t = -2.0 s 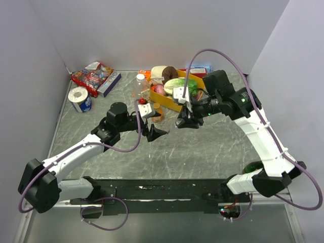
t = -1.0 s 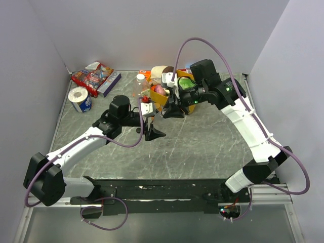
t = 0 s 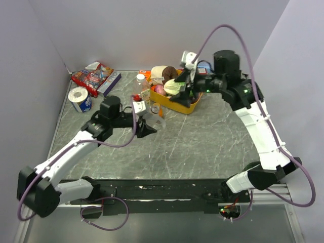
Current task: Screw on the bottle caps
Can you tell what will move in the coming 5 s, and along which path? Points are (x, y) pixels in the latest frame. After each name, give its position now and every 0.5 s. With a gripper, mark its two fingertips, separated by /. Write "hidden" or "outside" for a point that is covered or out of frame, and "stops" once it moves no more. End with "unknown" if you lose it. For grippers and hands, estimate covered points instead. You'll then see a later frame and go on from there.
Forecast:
clear plastic bottle: (156, 119) (92, 89) (88, 94) (86, 98) (86, 102) (92, 107) (101, 113) (130, 124) (142, 140) stops
robot's left gripper: (153, 119)/(157, 130) (95, 97)/(107, 98) (83, 102)/(96, 102) (85, 107)/(98, 107) (88, 109)/(100, 108) (89, 110)/(101, 110) (103, 117)/(113, 121) (136, 128)/(138, 139) (152, 141)/(150, 154) (154, 139)/(152, 152) (154, 139)/(152, 152)
robot's right gripper: (168, 99)/(173, 81) (144, 107)/(144, 99) (139, 125)/(141, 118) (134, 131)/(138, 123) (137, 134)/(140, 127) (138, 134)/(141, 128) (147, 139)/(148, 134) (169, 135)/(167, 128) (169, 134)/(165, 128) (160, 140)/(156, 134) (158, 141)/(154, 136)

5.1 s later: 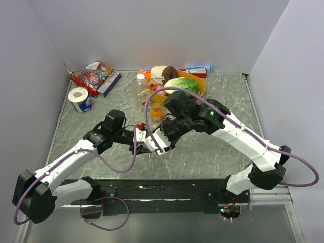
clear plastic bottle: (143, 140) (144, 139) (144, 135) (143, 132) (143, 130) (144, 132) (145, 136) (145, 136) (145, 134) (146, 130) (146, 127)
black bottle cap: hidden hidden hidden hidden hidden (148, 126) (153, 132) (154, 133) (153, 130) hidden hidden
robot's left gripper: (154, 139)/(152, 152) (154, 137)/(153, 150) (154, 133)/(156, 146) (151, 130)/(155, 141) (151, 128)/(155, 139) (153, 130)/(156, 141) (157, 134)/(156, 147) (157, 134)/(156, 146) (158, 130)/(158, 143) (156, 130)/(159, 141) (152, 125)/(158, 135)
robot's right gripper: (159, 141)/(154, 136) (159, 140)/(155, 134) (155, 133)/(152, 127) (147, 128)/(147, 122) (146, 129)/(146, 119) (156, 133)/(156, 112) (163, 135)/(156, 119) (156, 137)/(149, 124) (152, 136)/(147, 126) (150, 131)/(149, 124) (147, 123)/(148, 116)

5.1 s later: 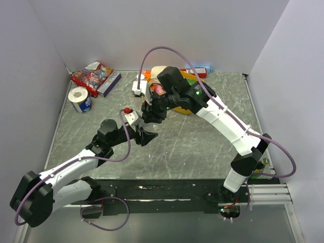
clear plastic bottle: (146, 126) (145, 128) (144, 133) (144, 134) (144, 132) (145, 130) (146, 127) (150, 120) (152, 119) (151, 123) (149, 124)
black bottle cap: hidden (144, 117) (149, 127) (150, 128) (150, 127) (150, 124) (150, 123) hidden (149, 112) (151, 114) (152, 115)
robot's left gripper: (151, 124)/(157, 133) (151, 127)/(156, 137) (154, 131)/(155, 143) (154, 131)/(155, 143) (154, 128)/(156, 140) (154, 126)/(156, 139) (154, 124)/(156, 136) (148, 119)/(156, 126) (145, 120)/(153, 126) (153, 122)/(156, 133) (153, 124)/(155, 136)
robot's right gripper: (146, 122)/(147, 115) (154, 132)/(153, 116) (157, 131)/(152, 113) (150, 129)/(145, 114) (149, 130)/(144, 117) (150, 129)/(145, 118) (150, 125)/(148, 118) (147, 113)/(148, 108) (158, 124)/(163, 107) (162, 120)/(162, 100) (151, 129)/(148, 110)

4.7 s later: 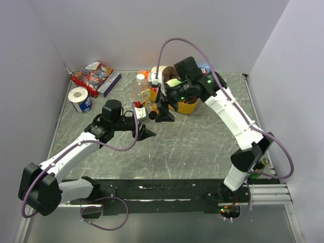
clear plastic bottle: (149, 124) (149, 124) (147, 113) (150, 117) (150, 120) (151, 123) (151, 122) (153, 117) (156, 109) (156, 114) (153, 118)
black bottle cap: (152, 115) (152, 115) (143, 99) (146, 106) (149, 109) (152, 112) (152, 112) hidden hidden (151, 106) (154, 112)
robot's left gripper: (154, 123)/(156, 134) (154, 124)/(156, 135) (150, 116)/(153, 125) (149, 120)/(152, 130) (153, 123)/(154, 134) (154, 123)/(154, 134) (154, 123)/(155, 134) (152, 117)/(156, 127) (146, 109)/(155, 115) (146, 116)/(153, 124) (154, 116)/(155, 129)
robot's right gripper: (155, 121)/(155, 103) (151, 130)/(148, 111) (156, 130)/(155, 111) (161, 107)/(162, 90) (156, 119)/(153, 102) (153, 120)/(151, 105) (152, 118)/(150, 109) (149, 109)/(150, 104) (148, 96)/(151, 93) (172, 98)/(176, 86) (162, 114)/(159, 97)

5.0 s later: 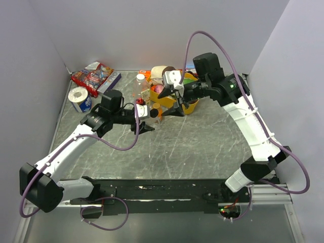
clear plastic bottle: (152, 118) (152, 118) (154, 116) (156, 112) (160, 111) (165, 116) (171, 121) stops
black bottle cap: (154, 112) (154, 112) hidden hidden hidden hidden hidden hidden hidden hidden (171, 113)
robot's left gripper: (154, 116)/(155, 129) (155, 116)/(156, 128) (155, 116)/(156, 129) (154, 113)/(159, 124) (151, 106)/(162, 115) (140, 119)/(151, 130) (118, 109)/(134, 116) (116, 109)/(132, 115) (115, 108)/(131, 114) stops
robot's right gripper: (161, 115)/(158, 98) (157, 120)/(153, 105) (153, 117)/(151, 107) (150, 109)/(150, 103) (149, 98)/(152, 93) (162, 100)/(164, 95) (170, 115)/(172, 111) (169, 113)/(171, 109) (168, 114)/(171, 109) (168, 116)/(172, 108) (167, 119)/(175, 105)

